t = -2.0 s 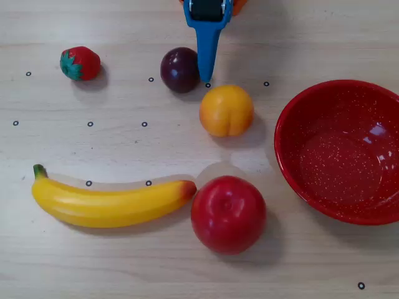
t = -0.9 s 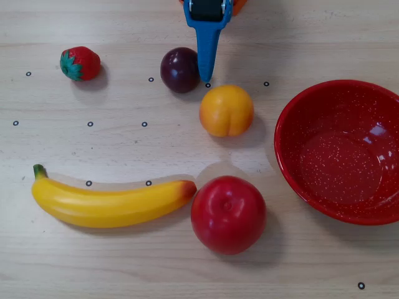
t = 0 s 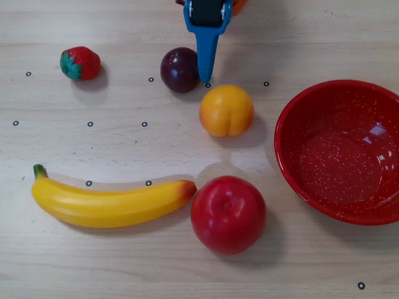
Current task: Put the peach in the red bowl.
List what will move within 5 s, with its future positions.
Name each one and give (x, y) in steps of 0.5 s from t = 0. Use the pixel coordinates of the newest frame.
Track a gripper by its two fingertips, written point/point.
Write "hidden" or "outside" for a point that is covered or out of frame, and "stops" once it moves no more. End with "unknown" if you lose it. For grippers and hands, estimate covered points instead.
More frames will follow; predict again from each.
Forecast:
blue robot gripper: (205, 82)/(206, 79) (209, 74)/(209, 68) (212, 83)/(212, 70) (228, 111)/(223, 84) (238, 136)/(228, 96) (240, 151)/(229, 105) (241, 156)/(229, 108) (240, 157)/(229, 109) (239, 157)/(228, 110) (236, 154)/(228, 110) (234, 152)/(227, 113)

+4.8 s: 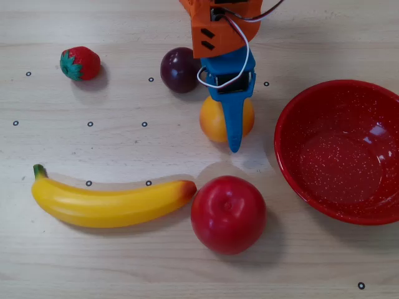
yellow-orange peach: (227, 116) (225, 120) (224, 122) (219, 115) (226, 90) (284, 55) (353, 64) (368, 128) (352, 168) (335, 152) (326, 141)
blue robot gripper: (234, 151)/(228, 111) (233, 153)/(226, 114) (231, 154)/(225, 116) (224, 148)/(219, 109) (232, 128)/(224, 88) (303, 91)/(274, 57) (387, 93)/(334, 62) (398, 160)/(346, 117) (398, 170)/(345, 133) (392, 129)/(355, 107) (330, 86)/(313, 74)

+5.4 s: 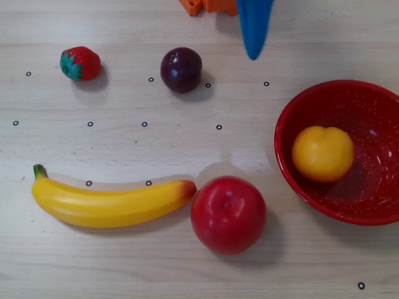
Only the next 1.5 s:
yellow-orange peach: (323, 154) (325, 145) (327, 142) (328, 139)
blue robot gripper: (254, 59)/(250, 55) (231, 75)/(230, 72) (227, 78)/(226, 75) (223, 81)/(222, 78)

